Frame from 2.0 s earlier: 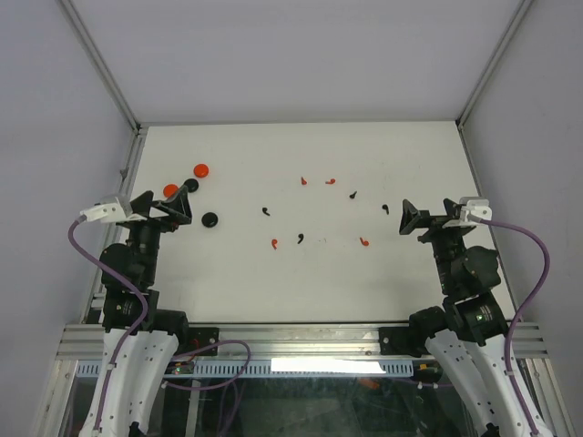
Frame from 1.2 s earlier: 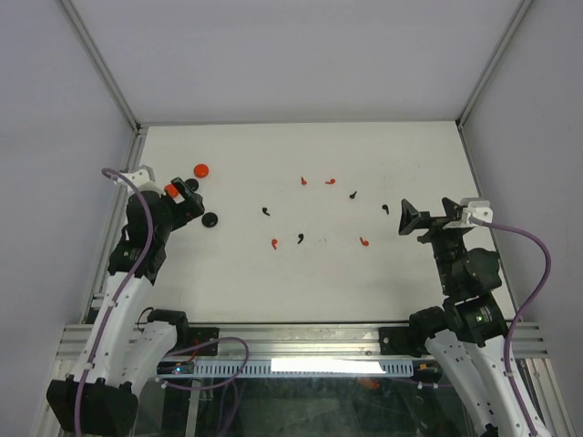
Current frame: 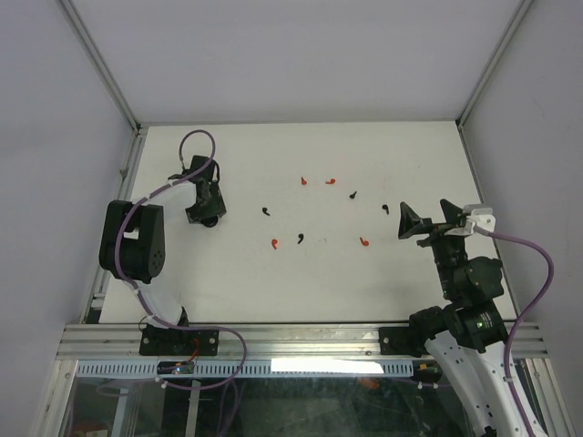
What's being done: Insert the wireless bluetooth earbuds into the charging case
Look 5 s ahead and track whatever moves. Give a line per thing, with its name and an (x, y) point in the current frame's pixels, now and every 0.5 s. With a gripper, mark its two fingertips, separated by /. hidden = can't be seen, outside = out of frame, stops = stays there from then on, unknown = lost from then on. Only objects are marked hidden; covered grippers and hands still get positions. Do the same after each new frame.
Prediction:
black round charging case: (210, 219) (215, 220) hidden hidden (270, 204) (282, 209) (287, 212) (288, 212) (295, 211) (297, 206) (292, 206)
robot's left gripper: (202, 222)/(219, 217) (209, 221)/(224, 219) (228, 203)/(243, 208) (250, 191)/(262, 204) (268, 198)/(273, 216) (287, 203)/(289, 221) (293, 206)/(294, 224) (289, 201)/(292, 226) (269, 195)/(291, 227) (263, 199)/(288, 222) (275, 200)/(286, 220)
robot's right gripper: (402, 202)/(440, 199) (396, 203)/(432, 198) (364, 208)/(394, 198) (337, 211)/(359, 201) (313, 206)/(330, 197) (288, 216)/(300, 205) (285, 213)/(290, 209) (290, 212)/(291, 211) (297, 208)/(298, 206) (300, 204)/(302, 202) (296, 203)/(297, 200)

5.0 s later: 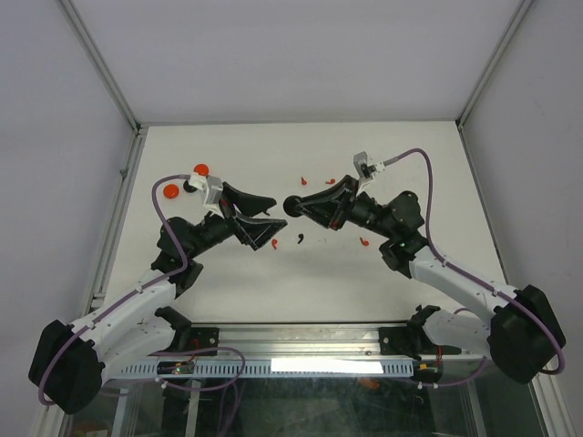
black round charging case: (292, 206) (291, 208) (289, 209) (287, 210) (286, 211) (286, 211) (287, 211) (290, 221) (291, 226) (290, 224) (289, 220)
robot's left gripper: (275, 200)/(286, 220) (286, 208)/(289, 219) (290, 213)/(291, 219) (290, 213)/(291, 218) (291, 214)/(291, 221) (291, 216)/(291, 221) (285, 210)/(287, 217) (291, 224)/(291, 231) (291, 228)/(292, 235) (290, 233)/(290, 240) (288, 227)/(289, 233)
robot's right gripper: (296, 203)/(297, 200) (294, 205)/(294, 202) (291, 208)/(292, 205) (291, 207)/(291, 204) (288, 210)/(289, 207) (288, 213)/(289, 207) (295, 220)/(301, 194) (291, 226)/(297, 196) (290, 227)/(297, 199) (292, 221)/(301, 194) (294, 214)/(306, 189)

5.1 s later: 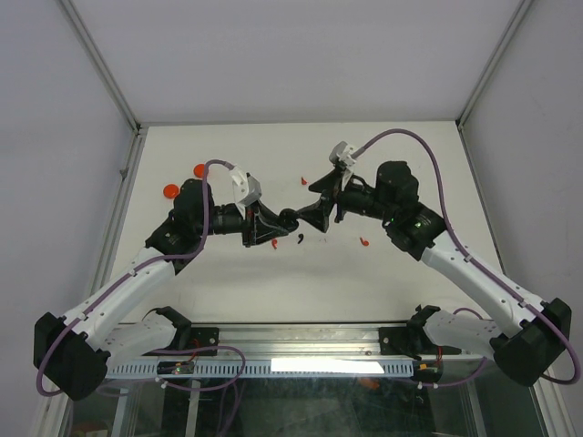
black round charging case: (289, 219) (278, 210) (268, 202) (261, 203) (262, 204) (262, 206) (264, 201) (263, 200) (261, 202) (262, 205) (260, 209)
black earbud: hidden hidden (385, 208) (385, 208) (385, 209) (385, 209) (371, 203) hidden hidden hidden hidden
robot's left gripper: (287, 224)/(289, 231) (276, 215)/(280, 221) (266, 207)/(270, 212) (259, 208)/(264, 213) (259, 209)/(264, 213) (261, 211)/(265, 216) (262, 207)/(266, 212) (262, 205)/(266, 211) (261, 207)/(265, 212) (262, 209)/(266, 215) (261, 212)/(265, 219)
robot's right gripper: (295, 211)/(309, 187) (331, 196)/(354, 190) (364, 199)/(387, 199) (378, 204)/(392, 204) (381, 207)/(389, 206) (384, 207)/(387, 206) (367, 198)/(371, 198) (333, 181)/(336, 180) (299, 181)/(302, 179) (275, 193)/(278, 189) (260, 208)/(261, 205)

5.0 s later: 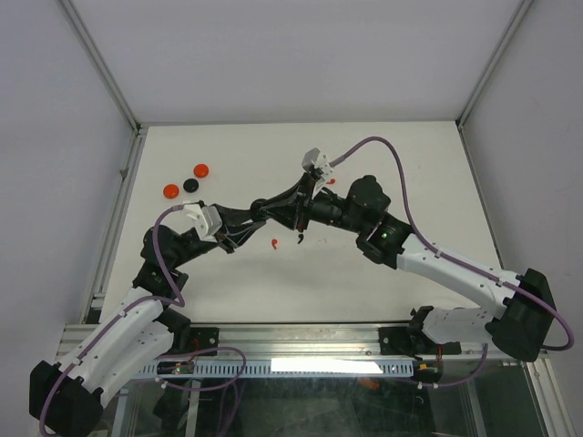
black round charging case: (260, 209) (260, 210) (259, 210) (255, 207) (250, 200) (246, 196) stops
robot's left gripper: (261, 212)/(265, 219) (261, 213)/(265, 220) (260, 213)/(264, 220) (257, 210)/(261, 217) (251, 202)/(256, 208) (247, 200)/(252, 206) stops
robot's right gripper: (260, 208)/(261, 204) (257, 212)/(259, 208) (254, 214)/(255, 210) (248, 215)/(252, 208) (250, 212)/(261, 196) (286, 180)/(302, 167) (336, 182)/(352, 177) (343, 185)/(357, 182) (341, 190)/(354, 188) (344, 198)/(357, 196) (347, 199)/(358, 196)

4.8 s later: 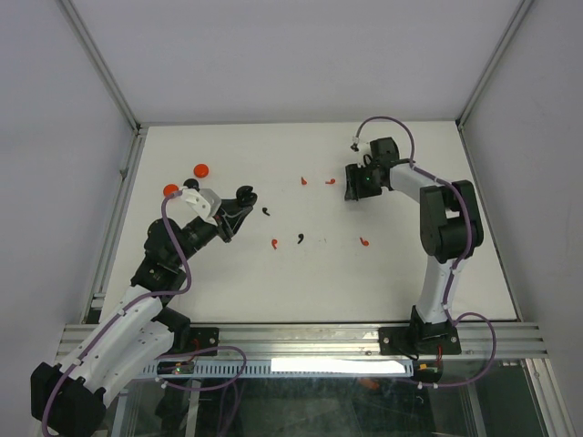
robot's right gripper: (346, 198)/(358, 196) (348, 197)/(357, 194) (351, 196)/(357, 193) (352, 195)/(356, 193) (352, 202)/(355, 200) (329, 181)/(332, 179) (299, 179)/(302, 177) (282, 182)/(285, 179) (262, 190)/(264, 186) (252, 197)/(255, 193) (251, 198)/(253, 194)

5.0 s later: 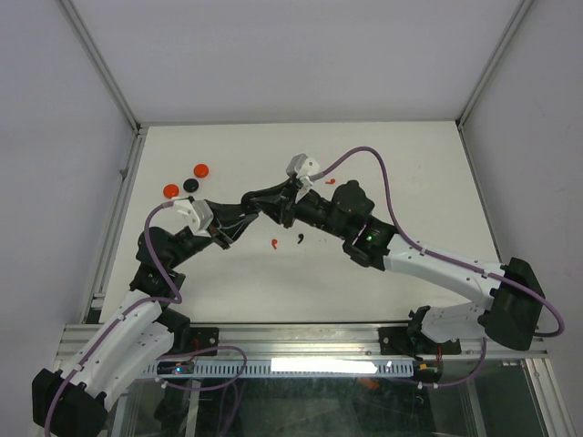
black round charging case: (251, 202) (251, 202) (253, 203) (258, 207) (262, 212) (267, 215) (270, 209) (296, 249) (305, 267) (310, 279) (309, 279)
robot's left gripper: (252, 205)/(257, 212) (253, 205)/(257, 212) (253, 205)/(257, 211) (255, 206)/(259, 212) (263, 215)/(266, 222) (265, 214)/(268, 220) (269, 210)/(272, 215) (294, 253)/(298, 255) (306, 286)/(310, 287) (300, 280)/(313, 283) (261, 252)/(284, 252)
robot's right gripper: (251, 198)/(253, 194) (251, 201)/(253, 197) (250, 210)/(259, 195) (258, 203)/(272, 176) (260, 220)/(264, 197) (266, 225)/(264, 202) (280, 212)/(292, 190) (312, 222)/(335, 207) (325, 228)/(350, 215) (333, 232)/(358, 220) (337, 231)/(364, 219)

